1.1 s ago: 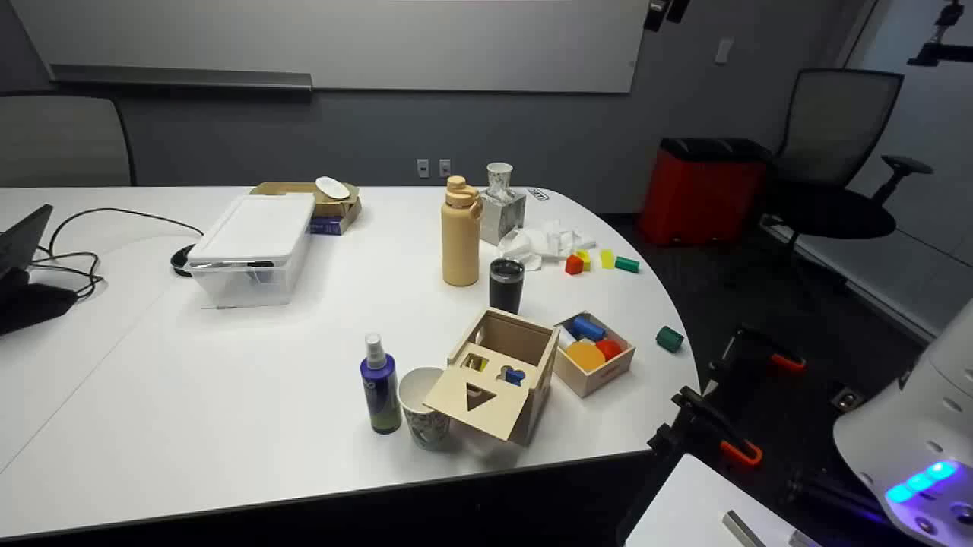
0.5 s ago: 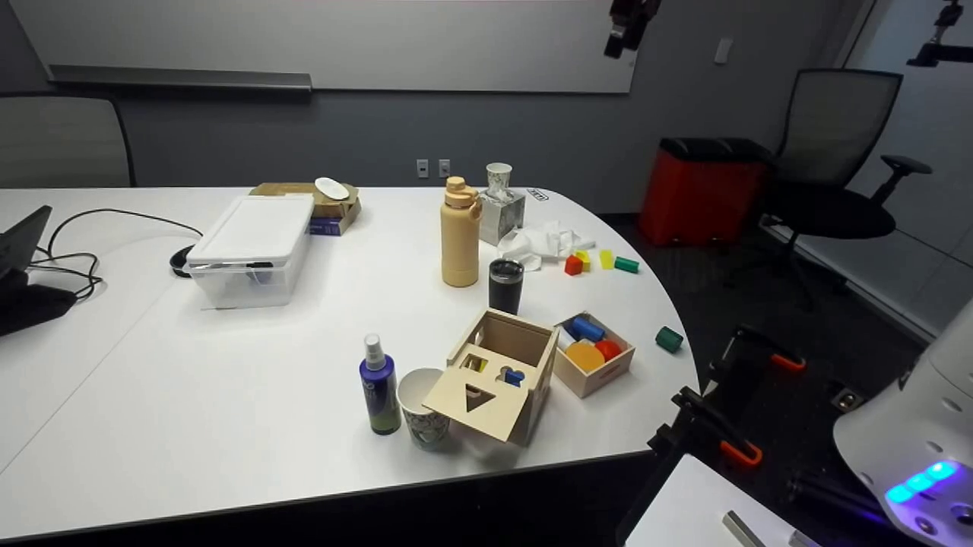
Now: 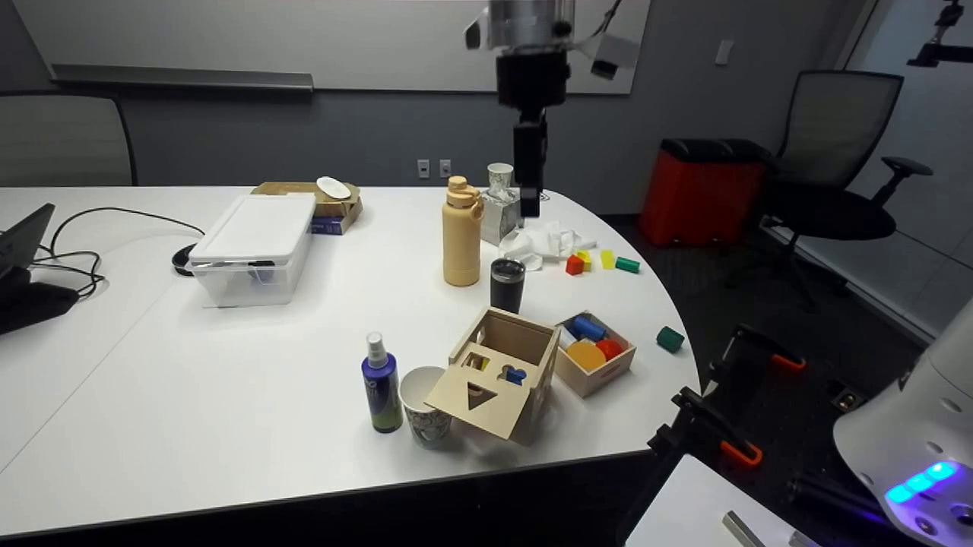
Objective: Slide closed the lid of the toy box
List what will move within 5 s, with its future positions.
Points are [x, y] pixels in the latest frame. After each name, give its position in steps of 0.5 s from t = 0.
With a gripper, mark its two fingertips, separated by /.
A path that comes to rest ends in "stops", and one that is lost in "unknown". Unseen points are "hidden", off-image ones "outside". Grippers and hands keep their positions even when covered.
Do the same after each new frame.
wooden lid with shape cutouts: [486, 386] [486, 386] [486, 386] [486, 386] [485, 386] [482, 384] [480, 381] [481, 376] [483, 369] [487, 357] [497, 342]
wooden shape sorter box: [503, 375] [503, 375] [503, 375] [503, 375] [503, 375] [503, 374] [502, 372] [502, 367] [503, 360] [504, 353] [506, 350]
gripper: [533, 191]/[529, 213] [532, 293]/[545, 332] [542, 343]/[567, 388] [500, 373]/[519, 420] [474, 383]/[489, 430] [470, 378]/[486, 428] [468, 377]/[487, 429] [467, 371]/[488, 423] [477, 360]/[499, 411] [479, 352]/[500, 403] [487, 331]/[505, 380]

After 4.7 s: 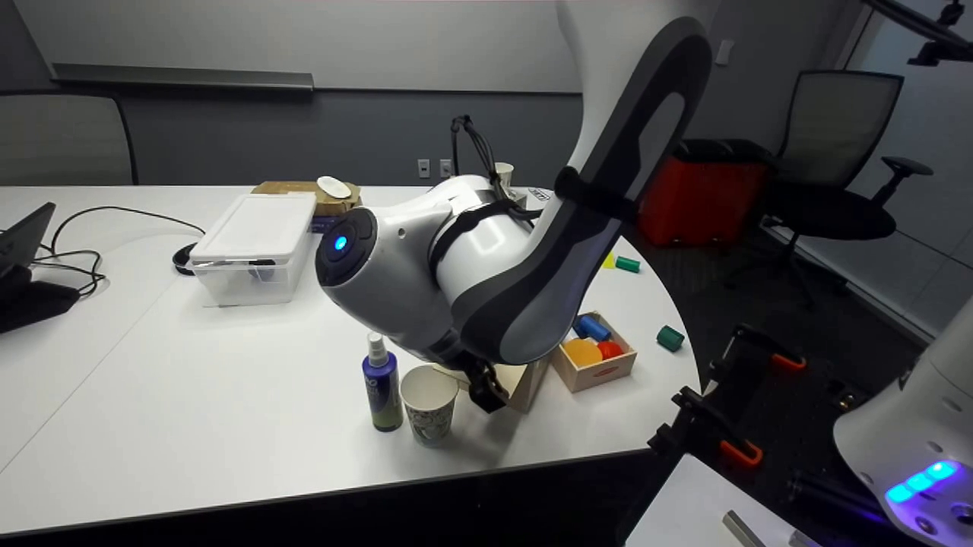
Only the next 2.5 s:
wooden lid with shape cutouts: [488, 352] [501, 337] [505, 328] [509, 321] stops
gripper: [480, 345]/[500, 396] [490, 327]/[507, 375] [499, 313]/[514, 359] [507, 302]/[520, 347] [500, 312]/[510, 359] [470, 288]/[472, 334]

